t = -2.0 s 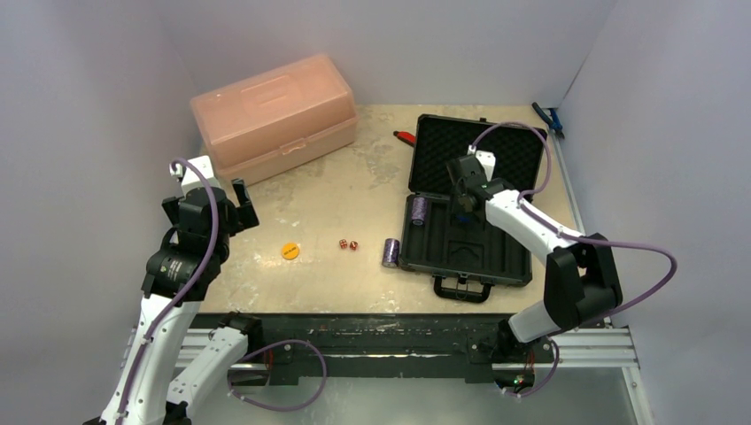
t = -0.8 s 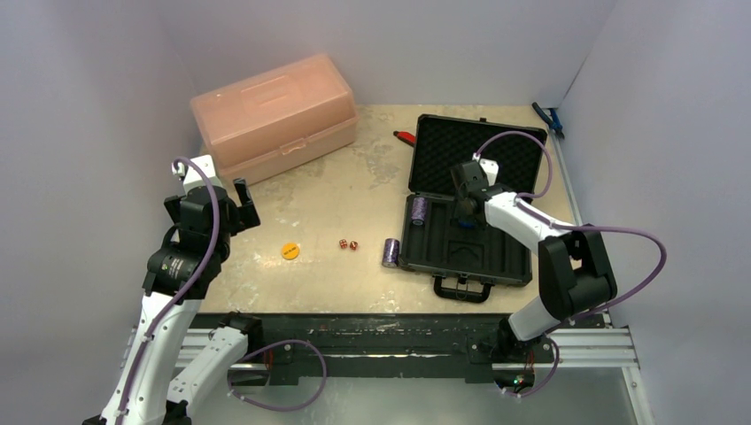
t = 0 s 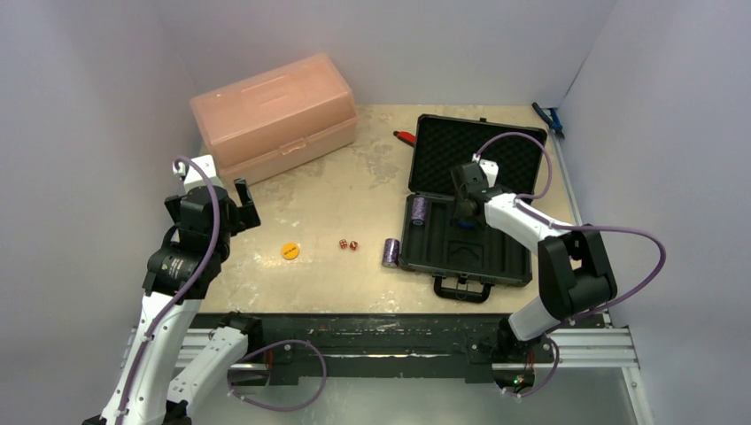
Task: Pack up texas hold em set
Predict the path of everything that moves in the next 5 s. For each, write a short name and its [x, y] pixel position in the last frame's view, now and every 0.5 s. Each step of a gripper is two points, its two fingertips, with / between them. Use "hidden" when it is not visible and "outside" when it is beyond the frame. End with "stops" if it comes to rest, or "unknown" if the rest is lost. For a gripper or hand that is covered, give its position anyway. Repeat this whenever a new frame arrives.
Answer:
robot's left gripper: [205, 216]/[247, 205] [206, 216]/[247, 205] [206, 216]/[247, 205] [207, 216]/[248, 205] [199, 219]/[241, 206] [193, 221]/[234, 206] [187, 222]/[228, 206] [182, 225]/[223, 206] stops
robot's right gripper: [459, 216]/[475, 220] [455, 213]/[479, 219] [452, 200]/[483, 208] [414, 197]/[447, 195] [346, 217]/[376, 204] [289, 240]/[316, 221] [271, 255]/[296, 233] [265, 267]/[289, 244] [263, 271]/[286, 248] [268, 267]/[292, 244] [270, 262]/[293, 243]

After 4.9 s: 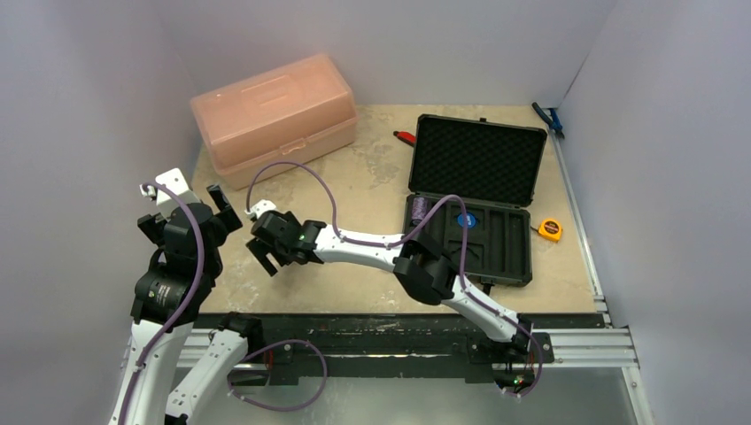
robot's right gripper: [269, 262]/[293, 243] [274, 257]/[295, 242] [277, 255]/[299, 240] [281, 253]/[296, 243] [287, 254]/[300, 245] [298, 259]/[312, 250] [310, 259]/[323, 251] [313, 255]/[326, 247] [318, 250]/[332, 242] [335, 244]/[349, 237] [372, 220]/[387, 215]

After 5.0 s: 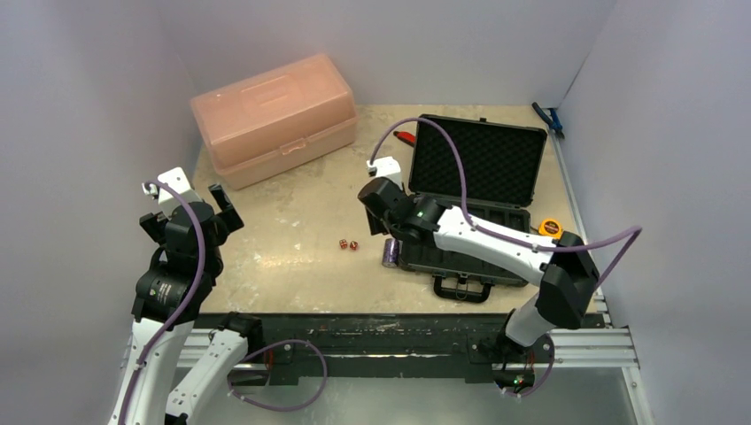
robot's left gripper: [183, 224]/[224, 206] [183, 224]/[224, 206] [183, 224]/[225, 206] [184, 224]/[225, 206] [184, 224]/[225, 206] [184, 224]/[225, 206] [184, 224]/[225, 206] [184, 224]/[225, 206] [184, 224]/[225, 206] [184, 224]/[225, 206] [197, 219]/[238, 206]
robot's right gripper: [374, 219]/[389, 215] [417, 215]/[433, 214] [445, 227]/[461, 230] [458, 244]/[474, 248] [457, 247]/[472, 252] [459, 250]/[474, 256] [459, 250]/[474, 256] [459, 250]/[474, 255] [455, 248]/[477, 255] [447, 234]/[474, 244] [445, 230]/[477, 239]

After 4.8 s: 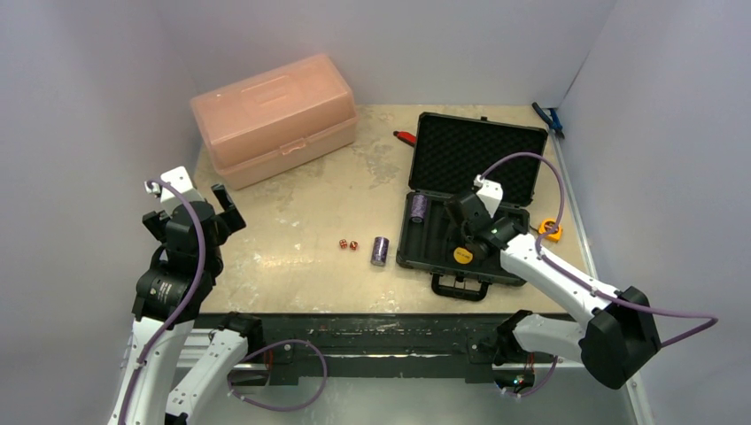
robot's left gripper: [186, 223]/[227, 206] [248, 209]/[285, 208] [319, 229]/[349, 236] [331, 234]/[356, 239] [334, 232]/[351, 233] [333, 238]/[346, 237] [336, 242]/[346, 241] [339, 243]/[343, 242] [338, 243]/[342, 243] [357, 235]/[360, 235] [382, 227]/[386, 227]
robot's right gripper: [444, 229]/[476, 239] [436, 226]/[469, 232] [434, 221]/[467, 227] [436, 223]/[470, 229] stops

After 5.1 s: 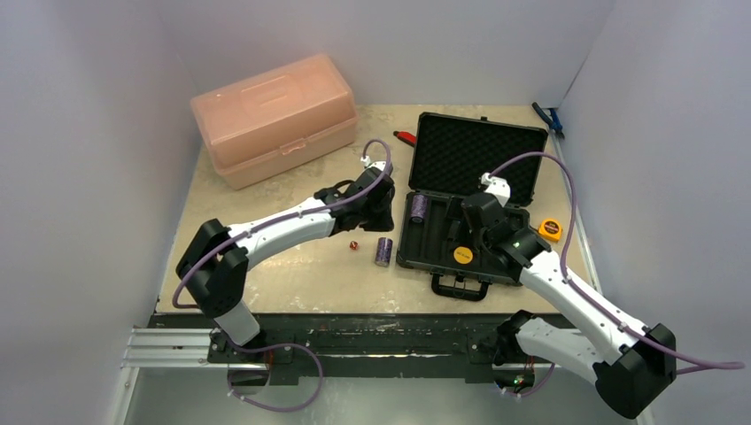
robot's left gripper: [389, 226]/[392, 226] [403, 225]/[406, 225] [410, 223]/[414, 224] [417, 226]/[420, 227] [420, 227]/[424, 228] [417, 225]/[426, 227] [412, 224]/[433, 228] [382, 219]/[414, 227] [351, 239]/[383, 246] [349, 246]/[371, 250] [350, 243]/[361, 245]

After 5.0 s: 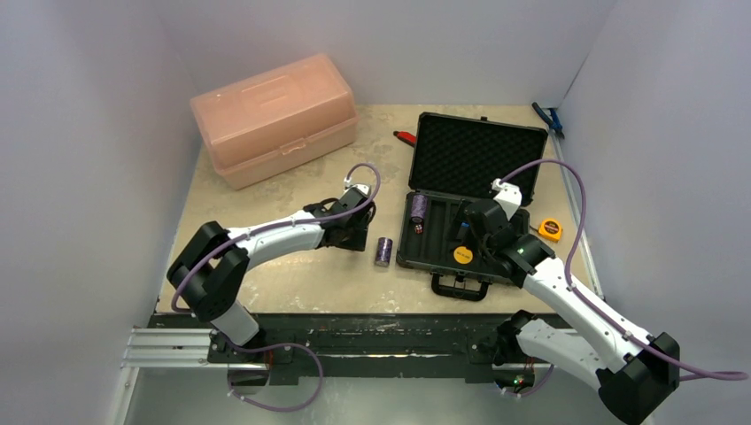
robot's left gripper: [350, 243]/[361, 245] [349, 248]/[359, 250] [350, 248]/[357, 250] [352, 247]/[356, 248] [353, 242]/[356, 243] [363, 235]/[366, 236] [376, 230]/[380, 231] [400, 227]/[404, 228] [413, 227]/[416, 228] [411, 224]/[415, 225] [409, 221]/[423, 225]

